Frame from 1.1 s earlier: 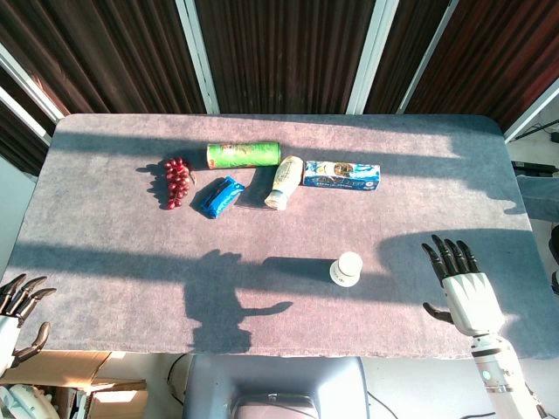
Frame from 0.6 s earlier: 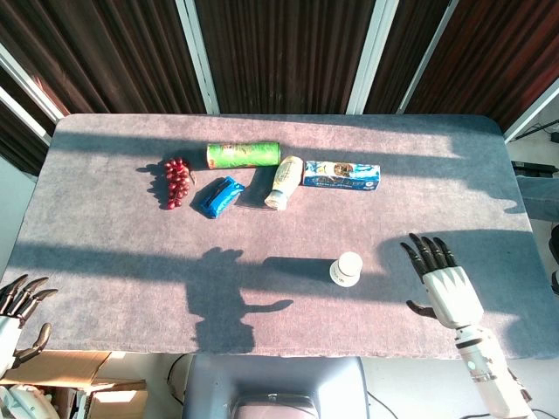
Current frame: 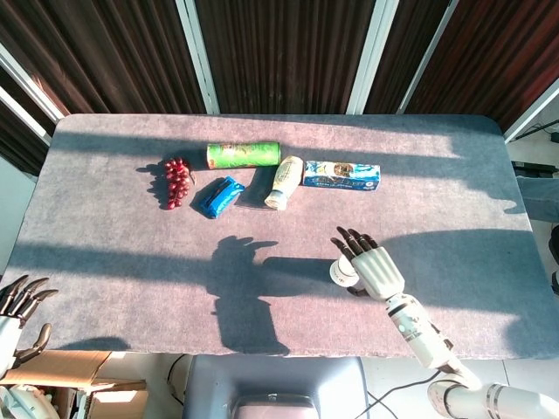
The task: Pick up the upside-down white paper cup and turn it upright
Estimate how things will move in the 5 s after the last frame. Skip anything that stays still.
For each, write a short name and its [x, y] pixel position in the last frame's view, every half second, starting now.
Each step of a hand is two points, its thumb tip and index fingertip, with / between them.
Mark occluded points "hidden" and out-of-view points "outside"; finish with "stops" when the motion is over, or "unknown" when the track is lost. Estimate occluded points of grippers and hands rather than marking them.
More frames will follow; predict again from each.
white paper cup: [346, 270] [345, 269] [339, 271] [333, 275] [337, 265] [335, 263] [336, 264] [333, 266] [327, 273] [331, 283] [333, 282]
right robot hand: [348, 288]/[331, 239] [337, 275]/[329, 254] [332, 273]/[330, 261] [330, 277]/[325, 258] [341, 280]/[337, 236] [341, 292]/[328, 243] [331, 283]/[319, 247] [324, 282]/[318, 253] [317, 288]/[315, 259] [322, 299]/[318, 268] [329, 301]/[321, 258]

